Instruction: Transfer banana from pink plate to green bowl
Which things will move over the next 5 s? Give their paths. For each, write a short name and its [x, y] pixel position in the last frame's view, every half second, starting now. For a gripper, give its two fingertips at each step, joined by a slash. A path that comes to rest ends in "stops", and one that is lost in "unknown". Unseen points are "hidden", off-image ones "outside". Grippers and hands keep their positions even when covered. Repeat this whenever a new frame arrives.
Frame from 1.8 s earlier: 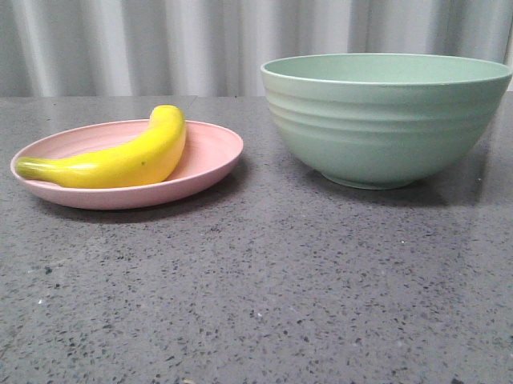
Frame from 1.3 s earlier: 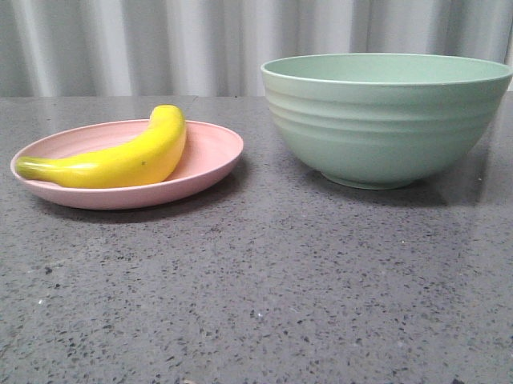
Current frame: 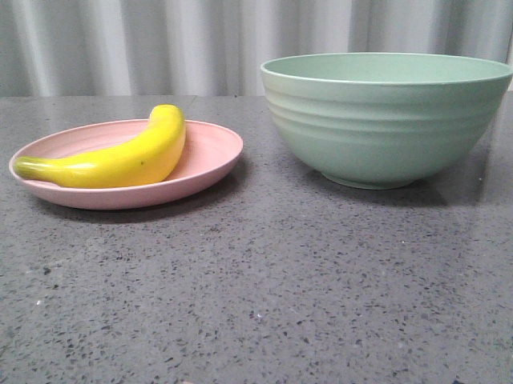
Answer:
yellow banana: [120, 157] [120, 157] [120, 157] [120, 157] [120, 157] [120, 157] [121, 157] [125, 159] [128, 139] [131, 103] [149, 62]
left gripper: outside outside outside outside outside [59, 23]/[3, 20] [147, 102]/[86, 94] [170, 154]/[114, 137] [179, 153]/[124, 132] [178, 116]/[123, 94] [196, 72]/[140, 50]

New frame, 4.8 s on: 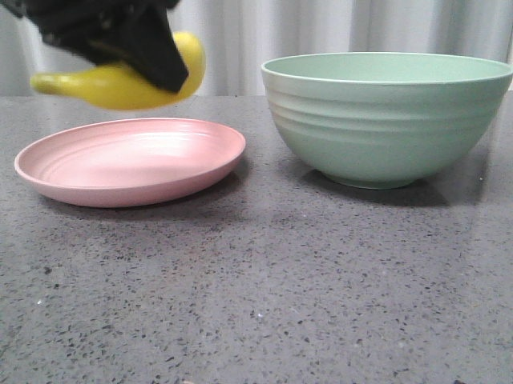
yellow banana: [132, 79] [189, 55] [252, 64] [271, 66] [269, 74] [272, 64] [318, 6] [378, 63] [379, 74] [380, 82] [379, 82]
left gripper: [178, 90]/[122, 68] [242, 65]/[181, 41] [312, 75]/[244, 46] [334, 78]/[264, 48] [345, 77]/[261, 54] outside outside outside outside outside outside
right gripper: outside outside [381, 50]/[321, 29] [371, 64]/[311, 38] [367, 47]/[305, 25] [366, 40]/[299, 18] outside outside outside outside outside

